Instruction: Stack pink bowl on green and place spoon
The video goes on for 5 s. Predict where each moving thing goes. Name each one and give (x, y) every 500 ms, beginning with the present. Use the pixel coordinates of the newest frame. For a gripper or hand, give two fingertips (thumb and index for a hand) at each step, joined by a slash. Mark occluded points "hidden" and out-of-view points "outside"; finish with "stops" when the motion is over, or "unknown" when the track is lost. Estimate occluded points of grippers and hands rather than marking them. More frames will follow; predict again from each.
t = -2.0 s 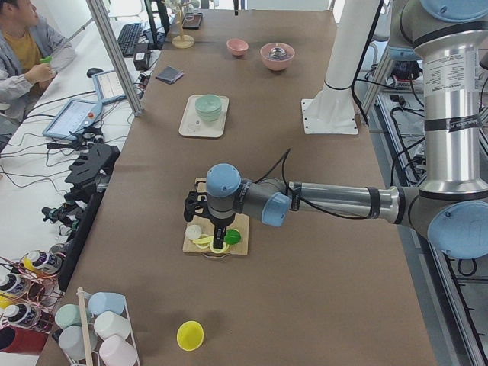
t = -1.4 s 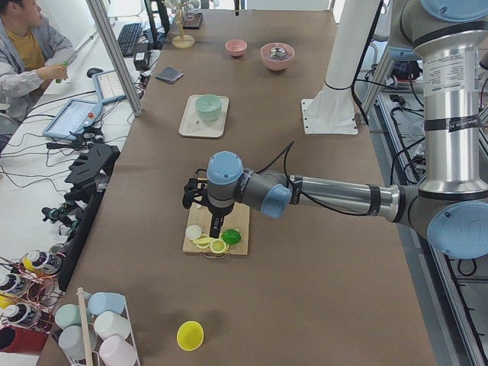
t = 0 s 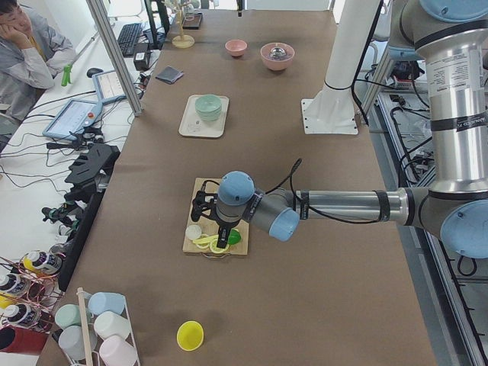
small pink bowl: (236, 47) (236, 47) (236, 47) (236, 47) (236, 47) (230, 48) (221, 53) (213, 61) (205, 69) (203, 77) hidden
white spoon: (213, 196) (213, 196) (213, 196) (213, 196) (213, 196) (213, 196) (214, 196) (214, 196) (214, 197) (212, 190) (208, 166)
left gripper: (221, 248)/(222, 243) (216, 240)/(217, 236) (213, 233)/(214, 229) (211, 227)/(212, 223) (211, 223)/(212, 219) (210, 214)/(211, 209) (209, 208)/(210, 203) (210, 206)/(210, 202) (211, 204)/(211, 200) (208, 194)/(208, 192) (204, 170)/(204, 167)
right gripper: (239, 17)/(239, 15) (236, 22)/(236, 20) (233, 30)/(233, 28) (231, 40)/(231, 38) (232, 44)/(232, 42) (229, 44)/(229, 42) (224, 48)/(224, 46) (217, 57)/(218, 55) (211, 65)/(213, 63) (210, 74)/(212, 71) (212, 82)/(214, 80)

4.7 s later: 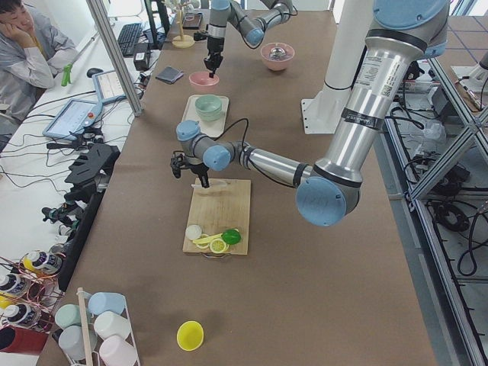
small pink bowl: (204, 81) hidden hidden (208, 100) stops
white spoon: (210, 184) (206, 149) (202, 117) (198, 102) stops
left gripper: (206, 188)/(206, 185) (201, 153)/(203, 150) (197, 120)/(200, 117) (196, 104)/(199, 101) (199, 102)/(201, 98) (204, 106)/(205, 100) (205, 158)/(206, 153) (205, 211)/(207, 207) (207, 242)/(209, 238) (208, 263)/(210, 258) (208, 261)/(210, 257)
right gripper: (211, 78)/(213, 75) (212, 86)/(214, 84) (212, 92)/(216, 90) (210, 77)/(217, 75) (208, 61)/(216, 59) (207, 46)/(215, 43) (213, 30)/(217, 28) (220, 17)/(220, 16) (223, 13)/(224, 12) stops

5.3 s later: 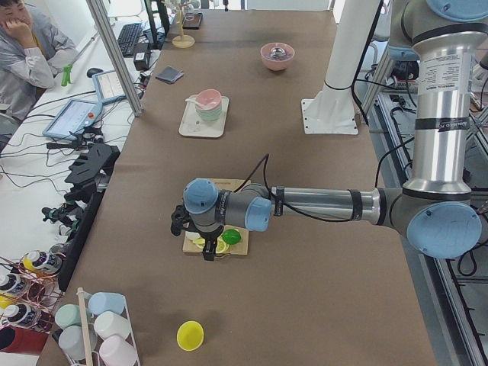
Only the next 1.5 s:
left gripper: (208, 261)/(210, 256) (208, 265)/(209, 260) (208, 268)/(209, 264) (208, 272)/(209, 268)
hand on the left: (11, 25)/(3, 21) (17, 25)/(13, 20) (23, 25)/(23, 18) (28, 24)/(33, 17)

